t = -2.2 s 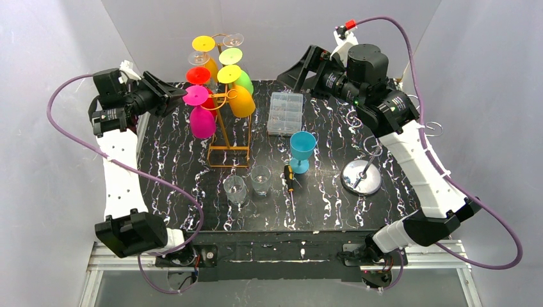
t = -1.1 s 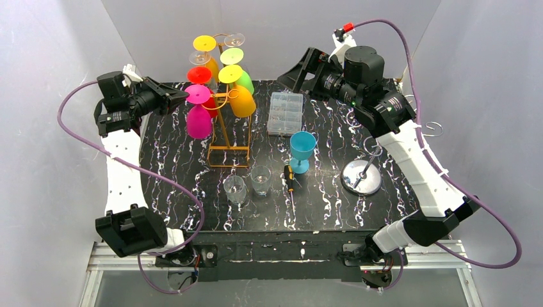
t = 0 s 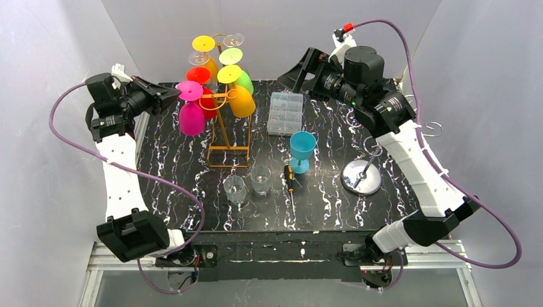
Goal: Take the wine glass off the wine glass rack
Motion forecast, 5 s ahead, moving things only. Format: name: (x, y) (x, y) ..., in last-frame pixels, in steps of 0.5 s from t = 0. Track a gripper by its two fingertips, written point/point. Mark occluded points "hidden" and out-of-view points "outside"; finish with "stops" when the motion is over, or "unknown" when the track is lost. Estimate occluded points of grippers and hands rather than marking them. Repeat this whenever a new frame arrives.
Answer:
pink wine glass: (191, 110) (189, 110) (188, 109) (170, 93) (173, 71) (222, 46) (261, 40) (273, 33) (283, 29) (292, 28) (299, 28)
robot's left gripper: (180, 92)/(180, 92) (178, 92)/(178, 92) (177, 91)/(177, 91) (163, 79)/(163, 79) (156, 44)/(156, 44) (225, 30)/(225, 30) (242, 15)/(242, 15) (244, 3)/(244, 3) outside outside (256, 7)/(254, 4)
robot's right gripper: (279, 78)/(300, 85) (279, 79)/(300, 86) (279, 79)/(300, 86) (278, 79)/(300, 86) (280, 65)/(301, 68) (297, 52)/(315, 55) (306, 55)/(318, 58) (309, 47)/(312, 52) (316, 35)/(309, 41) (321, 32)/(313, 35) (320, 33)/(320, 33)

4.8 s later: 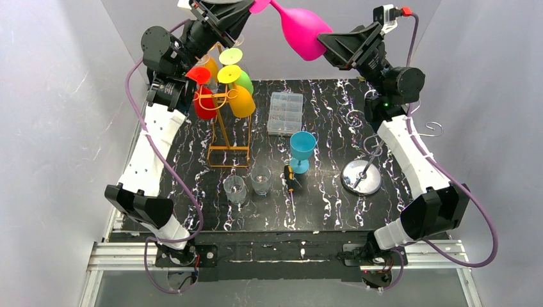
pink wine glass: (297, 27) (304, 31) (311, 50) (318, 69) (292, 124) (294, 174) (308, 187) (310, 182) stops
robot's left gripper: outside (261, 17)/(253, 5) (255, 55)/(251, 31) (219, 91)/(237, 79) (196, 98)/(221, 90) (195, 99)/(221, 92) (194, 100)/(220, 93) (194, 102)/(221, 95) (194, 103)/(221, 96) (195, 103)/(221, 97) (191, 99)/(218, 91)
robot's right gripper: (320, 34)/(314, 35) (321, 34)/(321, 34) (321, 44)/(321, 44) (323, 71)/(323, 71) (286, 133)/(286, 133) (286, 185)/(286, 185) (301, 191)/(301, 191) (299, 183)/(299, 183) (301, 188)/(303, 187) (288, 178)/(306, 171) (276, 160)/(302, 151)

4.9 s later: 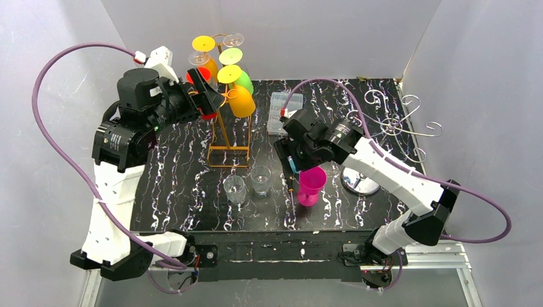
red wine glass: (203, 95) (203, 95) (203, 95) (203, 95) (203, 95) (200, 96) (193, 95) (189, 92) (188, 91) (181, 85) (178, 75)
robot's left gripper: (196, 103)/(222, 97) (176, 88)/(202, 77) (174, 79)/(185, 70) (183, 79)/(189, 72) (188, 76)/(191, 73) (189, 75)/(190, 74) (188, 72)/(188, 72) (185, 70)/(185, 70) (182, 69)/(182, 69) (179, 66)/(179, 66) (167, 57)/(167, 57)
robot's right gripper: (285, 173)/(307, 164) (269, 138)/(294, 132) (274, 110)/(295, 110) (276, 106)/(296, 107) (277, 105)/(297, 106) (277, 104)/(297, 106) (277, 104)/(298, 106) (279, 103)/(299, 105) (279, 103)/(299, 105) (279, 103)/(299, 105) (280, 99)/(300, 100)

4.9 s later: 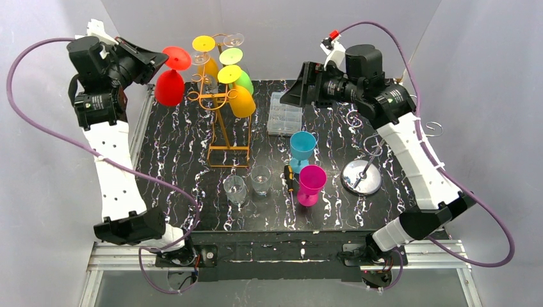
red wine glass: (172, 78) (193, 68) (249, 66) (273, 60) (282, 55) (291, 51) (298, 49) (303, 53) (304, 60) (294, 92) (280, 129)
robot's left gripper: (165, 55)/(165, 55) (182, 45)/(182, 45) (236, 45)/(236, 45) (254, 30)/(254, 30) (260, 24)/(260, 24) (262, 20)/(262, 20) (260, 19)/(260, 19) (264, 35)/(256, 22) (241, 69)/(245, 48) (202, 87)/(223, 77) (202, 92)/(226, 84)
robot's right gripper: (281, 99)/(300, 100) (284, 93)/(300, 94) (287, 81)/(302, 82) (301, 69)/(311, 71) (305, 69)/(307, 74) (315, 62)/(309, 66) (320, 61)/(314, 63) (320, 59)/(320, 59) (319, 60)/(319, 60) (310, 93)/(310, 93) (278, 158)/(278, 158)

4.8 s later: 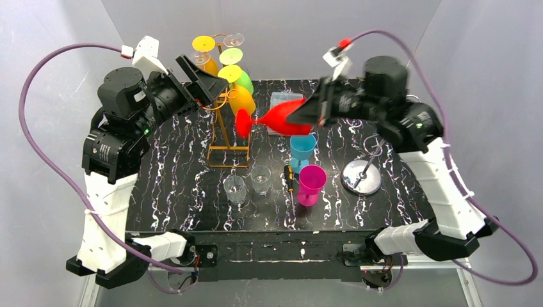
red wine glass: (281, 119) (278, 141) (276, 164) (274, 186) (272, 197) stops
robot's left gripper: (203, 89)/(226, 80) (201, 92)/(225, 84) (196, 93)/(222, 85) (191, 93)/(217, 86) (187, 91)/(213, 82) (188, 91)/(212, 80) (193, 84)/(214, 72) (207, 74)/(220, 65) stops
robot's right gripper: (287, 118)/(287, 118) (279, 173)/(279, 173) (275, 202)/(275, 202) (269, 206)/(269, 206) (266, 207)/(271, 203) (258, 207)/(274, 194) (253, 173)/(276, 161) (263, 98)/(284, 100) (244, 81)/(256, 87) (239, 72)/(247, 77) (237, 73)/(241, 76)

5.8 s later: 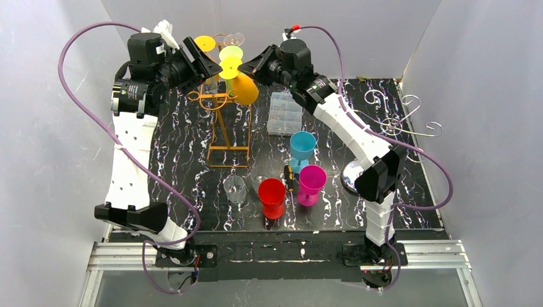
orange wine glass with yellow base: (239, 83) (242, 82) (245, 82) (250, 81) (254, 80) (256, 78) (256, 75) (258, 66) (260, 51) (262, 47) (263, 45)
robot's left gripper: (206, 77)/(220, 68) (207, 77)/(221, 69) (208, 80)/(222, 71) (215, 75)/(226, 67) (233, 71)/(239, 63) (245, 65)/(246, 62) (246, 56)/(246, 56) (236, 39)/(236, 39) (233, 26)/(233, 26) stops
robot's right gripper: (240, 67)/(240, 67) (244, 69)/(244, 70) (247, 66)/(247, 67) (252, 71)/(252, 71) (264, 60)/(264, 61) (263, 65)/(263, 65) (268, 50)/(278, 63) (289, 59)/(300, 67) (277, 65)/(285, 70) (278, 65)/(287, 70) (279, 59)/(281, 62)

